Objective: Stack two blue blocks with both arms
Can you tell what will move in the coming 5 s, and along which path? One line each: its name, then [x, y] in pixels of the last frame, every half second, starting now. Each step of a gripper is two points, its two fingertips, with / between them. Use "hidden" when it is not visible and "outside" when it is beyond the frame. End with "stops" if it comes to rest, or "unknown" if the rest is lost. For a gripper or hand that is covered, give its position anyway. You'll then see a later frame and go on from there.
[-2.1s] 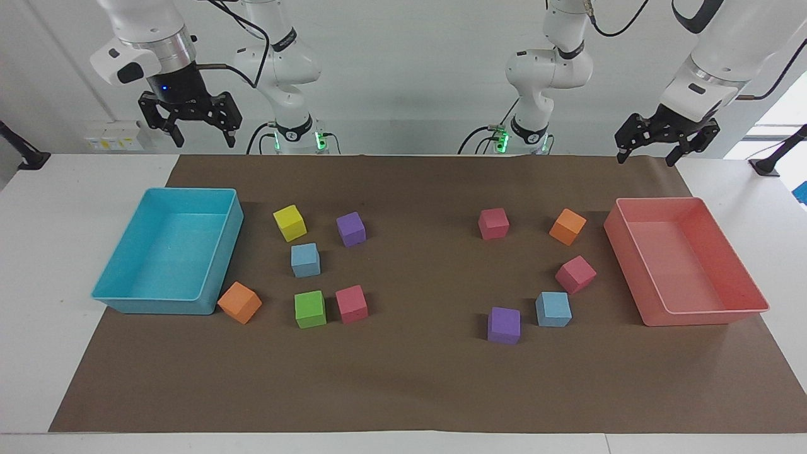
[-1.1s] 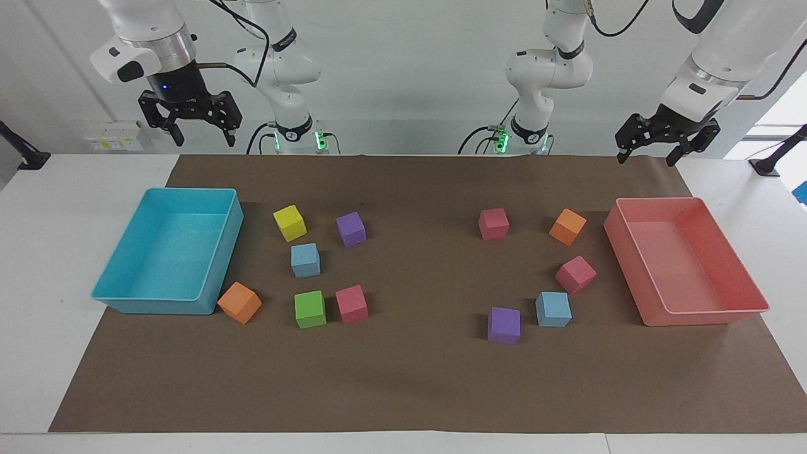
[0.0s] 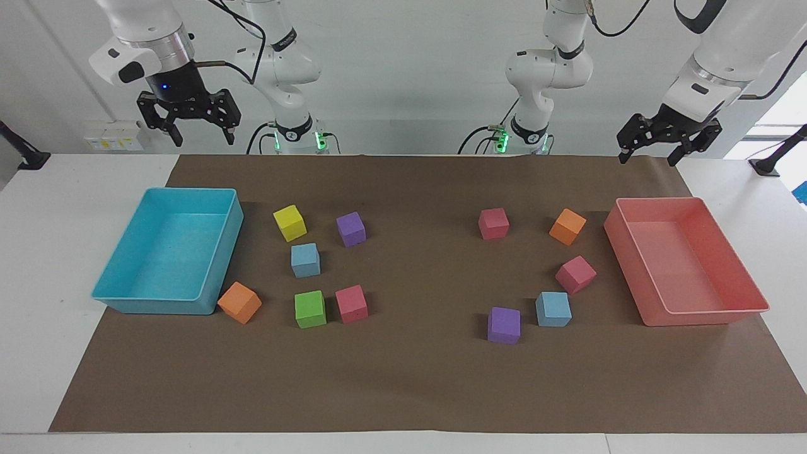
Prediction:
blue block: [305, 260] [305, 260] [305, 260] [305, 260] [305, 260] [305, 260] [305, 260] [305, 260] [302, 259] [313, 254] [341, 250]
robot's right gripper: [181, 143]/[229, 142] [199, 162]/[244, 159] [230, 205]/[271, 201] [266, 241]/[303, 235] [280, 252]/[315, 247] [285, 257]/[319, 251] [287, 258]/[321, 253] [292, 261]/[318, 257] [295, 262]/[316, 259] [291, 246]/[313, 243] [328, 251]/[350, 246]

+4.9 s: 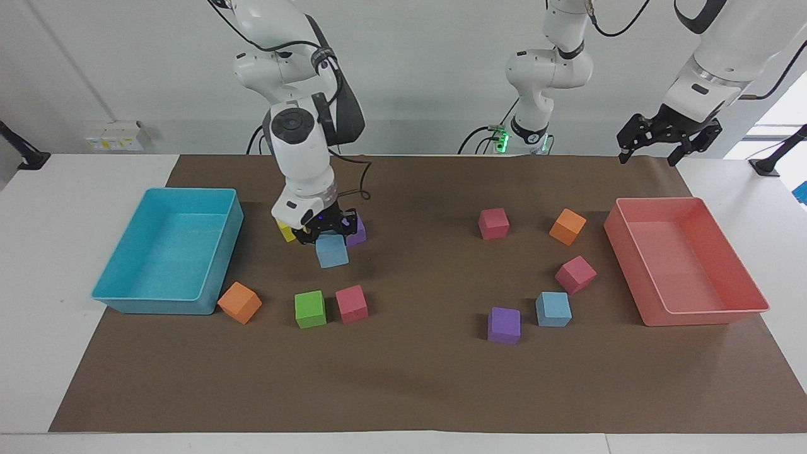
blue block: [332, 250] [395, 255] [427, 256] [429, 259] [424, 260] stops
robot's right gripper: [319, 249]/[342, 244] [382, 253]/[403, 251] [415, 255]/[435, 253] [416, 258]/[436, 258] [410, 259]/[430, 258] [409, 259]/[429, 258] [402, 257]/[436, 255] [397, 249]/[434, 246] [380, 257]/[415, 246] [378, 264]/[403, 246] [390, 257]/[393, 255]

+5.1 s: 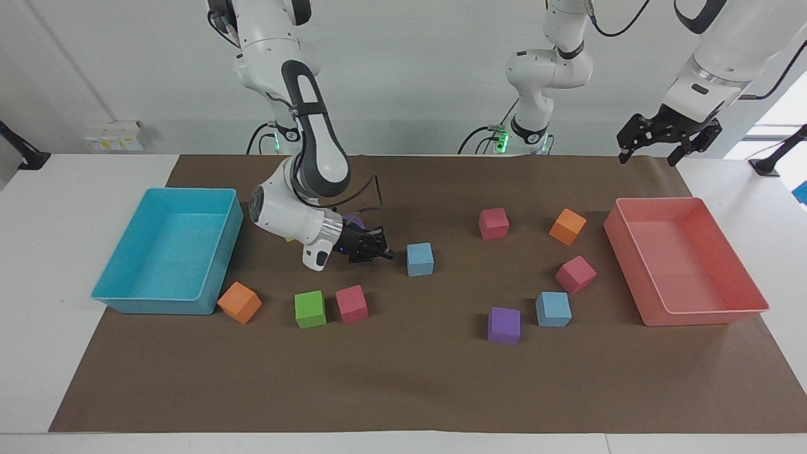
blue block: [554, 309] [554, 309] [554, 309] [554, 309] [554, 309] [554, 309] [554, 309] [554, 309] [558, 295] [513, 277] [463, 262]
robot's left gripper: [626, 160]/[672, 162] [623, 154]/[668, 155] [631, 188]/[677, 189] [610, 241]/[655, 244] [560, 290]/[600, 293] [547, 305]/[585, 308] [535, 309]/[571, 311] [533, 312]/[567, 313] [545, 300]/[568, 301] [503, 282]/[526, 281] [446, 264]/[468, 263]

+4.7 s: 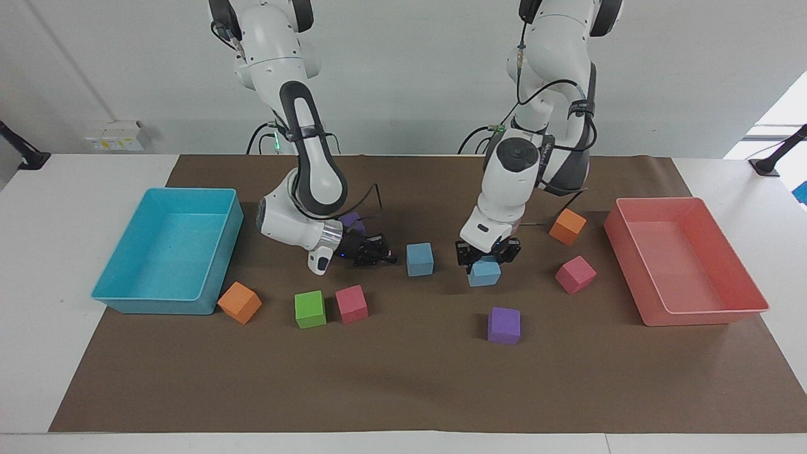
blue block: [484, 270] [448, 256] [430, 247] [427, 249] [426, 250] stops
robot's left gripper: [470, 273]/[493, 272] [435, 260]/[457, 258] [417, 252]/[439, 250] [414, 254]/[436, 252] [413, 254]/[435, 253] [412, 253]/[433, 251] [409, 252]/[431, 251] [408, 252]/[431, 251] [403, 251]/[436, 249] [407, 243]/[442, 240] [430, 226]/[466, 221]
robot's right gripper: [395, 261]/[395, 261] [395, 261]/[395, 261] [395, 261]/[395, 261] [395, 261]/[395, 261] [395, 261]/[395, 261] [395, 261]/[395, 261] [395, 261]/[395, 261] [395, 261]/[395, 261] [395, 261]/[395, 261] [394, 261]/[395, 261] [379, 263]/[385, 257]

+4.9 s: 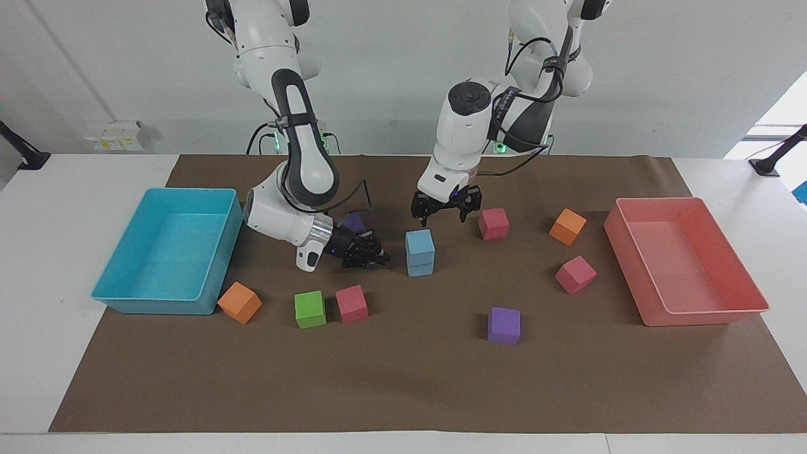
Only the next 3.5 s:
robot's left gripper: [426, 226]/[461, 222] [486, 218]/[523, 217] [548, 199]/[589, 202] [598, 177]/[643, 180] [604, 169]/[650, 171] [601, 163]/[646, 165] stops
robot's right gripper: [384, 262]/[388, 259] [336, 263]/[363, 247] [289, 250]/[325, 240] [241, 230]/[279, 231] [196, 207]/[236, 212] [181, 160]/[226, 163] [172, 146]/[219, 149] [181, 140]/[227, 142]

